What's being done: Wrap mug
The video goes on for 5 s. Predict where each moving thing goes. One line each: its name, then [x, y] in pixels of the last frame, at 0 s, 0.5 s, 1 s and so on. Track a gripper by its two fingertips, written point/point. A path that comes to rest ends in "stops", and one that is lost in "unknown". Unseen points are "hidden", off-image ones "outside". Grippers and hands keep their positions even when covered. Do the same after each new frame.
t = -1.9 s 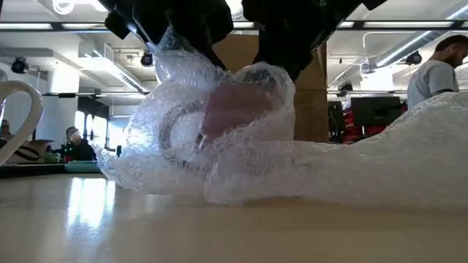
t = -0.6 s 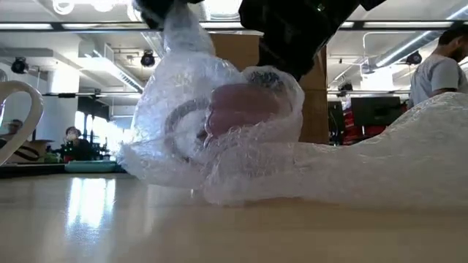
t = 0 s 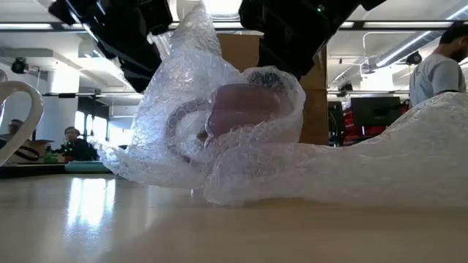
left gripper: [171, 79]/[145, 92] [206, 73]/[183, 82] [202, 67]/[176, 82] [198, 61]/[170, 82] [194, 56]/[164, 82] [201, 56]/[169, 82] [209, 57]/[174, 82] [211, 51]/[174, 81] [212, 44]/[173, 78] [212, 42]/[172, 80] [213, 42]/[172, 85]
right gripper: [282, 91]/[258, 80] [281, 89]/[258, 80] [279, 89]/[257, 80] [278, 88]/[256, 79] [276, 88]/[254, 79] [272, 88]/[252, 77] [268, 88]/[249, 75] [269, 70]/[255, 55] [270, 47]/[263, 30] [289, 76]/[283, 42] [300, 103]/[282, 65]

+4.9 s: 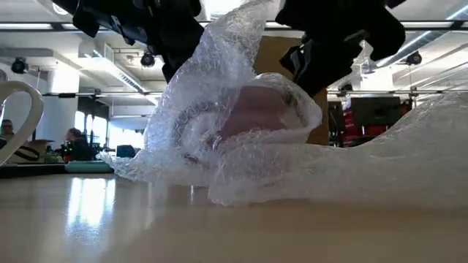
pink mug: [246, 129] [245, 129] [236, 128] [234, 128] [243, 129] [246, 130] [250, 130] [253, 131] [254, 131] stops
clear bubble wrap sheet: [290, 134] [290, 134] [285, 135] [285, 136] [292, 137] [295, 137] [299, 138] [301, 138] [302, 138] [305, 138] [311, 138]
left gripper: [212, 44]/[171, 86] [217, 37]/[175, 79] [222, 56]/[186, 79] [223, 68]/[189, 81] [216, 72]/[183, 85] [222, 71]/[185, 89] [227, 71]/[186, 93] [232, 69]/[189, 96] [235, 63]/[192, 94] [237, 60]/[192, 89] [231, 57]/[183, 83]
right gripper: [300, 102]/[282, 64] [303, 104]/[285, 69] [281, 90]/[268, 70] [268, 79]/[257, 68] [269, 73]/[257, 61] [274, 78]/[260, 67] [280, 83]/[263, 73] [284, 85]/[265, 75] [286, 71]/[269, 62] [289, 72]/[273, 62] [292, 89]/[275, 77]

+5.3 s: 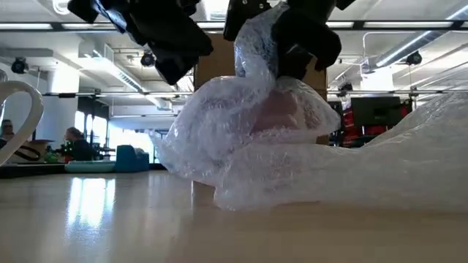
pink mug: [257, 131] [255, 131] [254, 131] [255, 131] [257, 132] [262, 132] [266, 132] [267, 132] stops
clear bubble wrap sheet: [310, 138] [313, 142] [314, 144] [321, 145] [328, 147] [332, 148] [336, 150] stops
left gripper: [212, 51]/[172, 85] [234, 69]/[196, 91] [235, 88]/[199, 99] [199, 104]/[165, 106] [191, 109]/[156, 107] [226, 98]/[183, 100] [253, 90]/[205, 94] [254, 94]/[203, 99] [252, 69]/[196, 82] [256, 88]/[205, 95] [257, 91]/[207, 98]
right gripper: [287, 88]/[271, 77] [269, 82]/[252, 71] [260, 64]/[242, 54] [271, 83]/[253, 70] [279, 92]/[259, 76] [280, 90]/[261, 70] [280, 86]/[262, 64] [275, 77]/[263, 64] [284, 96]/[265, 80] [279, 85]/[264, 54] [285, 82]/[267, 61]

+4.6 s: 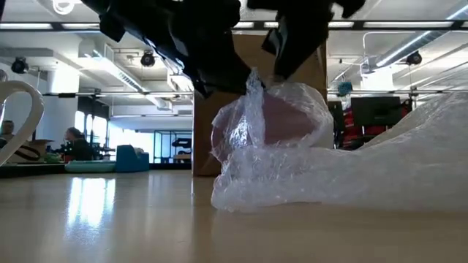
pink mug: [270, 132] [270, 132] [273, 132] [277, 131] [280, 130] [282, 130] [285, 129] [288, 129] stops
left gripper: [257, 91]/[207, 98] [257, 91]/[207, 98] [260, 89]/[207, 99] [266, 86]/[210, 101] [273, 84]/[217, 102] [276, 84]/[219, 103] [278, 83]/[221, 103] [282, 83]/[224, 104] [287, 83]/[228, 104] stops
right gripper: [278, 83]/[263, 49] [286, 82]/[267, 64] [295, 88]/[270, 73] [300, 91]/[273, 72] [297, 83]/[278, 59] [296, 87]/[279, 59] [301, 92]/[281, 63] [307, 94]/[280, 72] [302, 94]/[279, 73] [314, 89]/[295, 53] [312, 90]/[291, 57]

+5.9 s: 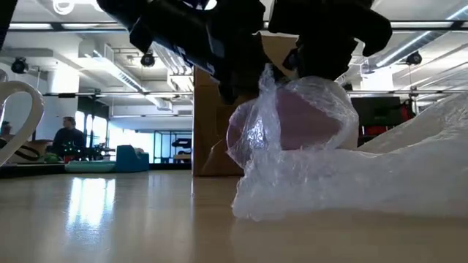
left gripper: [290, 83]/[230, 104] [290, 83]/[230, 104] [290, 83]/[230, 104] [288, 82]/[229, 104] [285, 80]/[228, 103] [281, 79]/[226, 100] [281, 75]/[227, 94] [286, 76]/[230, 98] [286, 83]/[232, 105] [288, 85]/[232, 105] [291, 85]/[234, 105]
right gripper: [307, 91]/[284, 66] [307, 91]/[284, 66] [307, 91]/[283, 66] [308, 90]/[282, 65] [309, 89]/[281, 63] [309, 89]/[280, 63] [310, 86]/[282, 59] [313, 75]/[287, 50] [306, 73]/[287, 44] [301, 85]/[287, 45] [324, 93]/[298, 50]

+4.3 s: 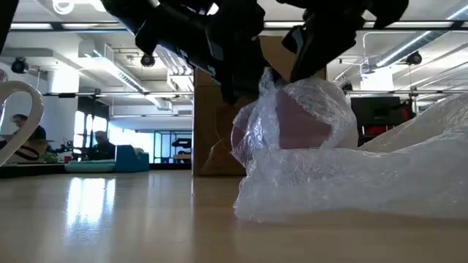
left gripper: [287, 85]/[232, 105] [290, 85]/[233, 105] [293, 86]/[235, 105] [295, 86]/[237, 104] [293, 86]/[236, 106] [288, 66]/[229, 88] [292, 72]/[232, 94] [299, 85]/[237, 107] [301, 88]/[238, 110] [274, 88]/[218, 90] [280, 92]/[224, 96]
right gripper: [292, 82]/[283, 44] [315, 90]/[293, 48] [338, 98]/[304, 52] [361, 107]/[314, 56] [307, 85]/[298, 33] [302, 93]/[291, 47] [299, 88]/[286, 56] [294, 78]/[281, 60] [304, 94]/[286, 62] [308, 98]/[284, 67] [307, 94]/[285, 61]

